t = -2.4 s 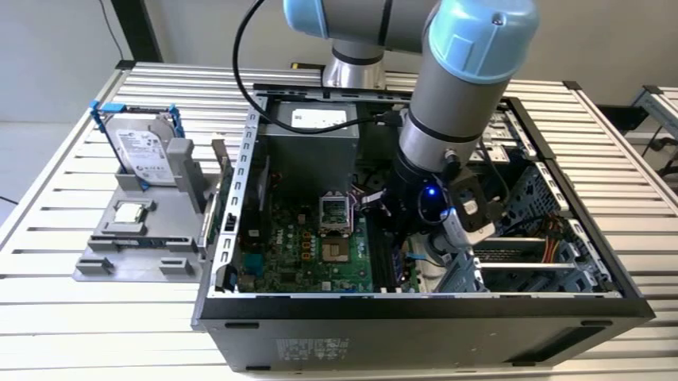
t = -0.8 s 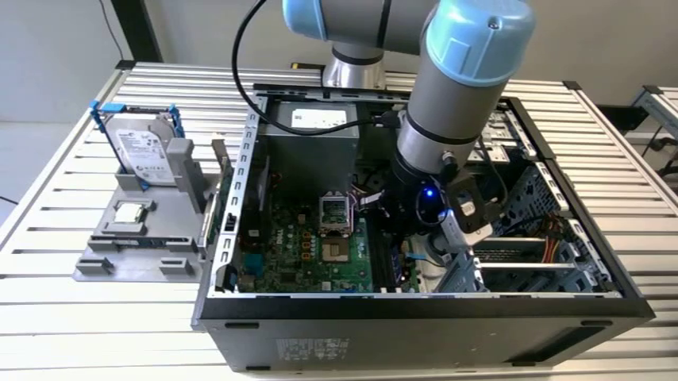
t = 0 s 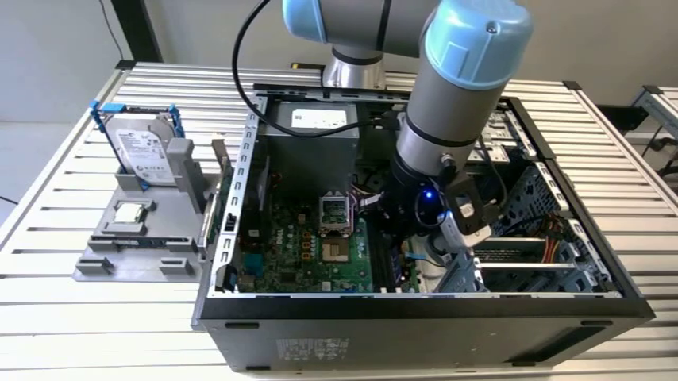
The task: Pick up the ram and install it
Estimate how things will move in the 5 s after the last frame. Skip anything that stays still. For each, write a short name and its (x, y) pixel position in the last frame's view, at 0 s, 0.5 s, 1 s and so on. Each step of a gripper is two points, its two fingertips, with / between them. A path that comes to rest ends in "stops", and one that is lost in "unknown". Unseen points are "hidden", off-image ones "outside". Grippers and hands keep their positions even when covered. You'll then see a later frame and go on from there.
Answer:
gripper: (393, 246)/(393, 246) (393, 247)/(393, 247) (424, 243)/(365, 240) (426, 238)/(367, 235) (431, 229)/(369, 225) (432, 226)/(370, 223) (399, 231)/(399, 231) stops

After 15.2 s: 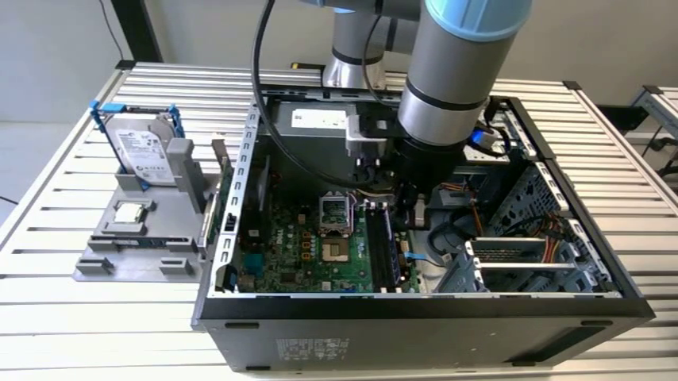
gripper: (398, 228)/(398, 228) (398, 231)/(398, 231) (398, 235)/(398, 235) (393, 239)/(393, 239) stops

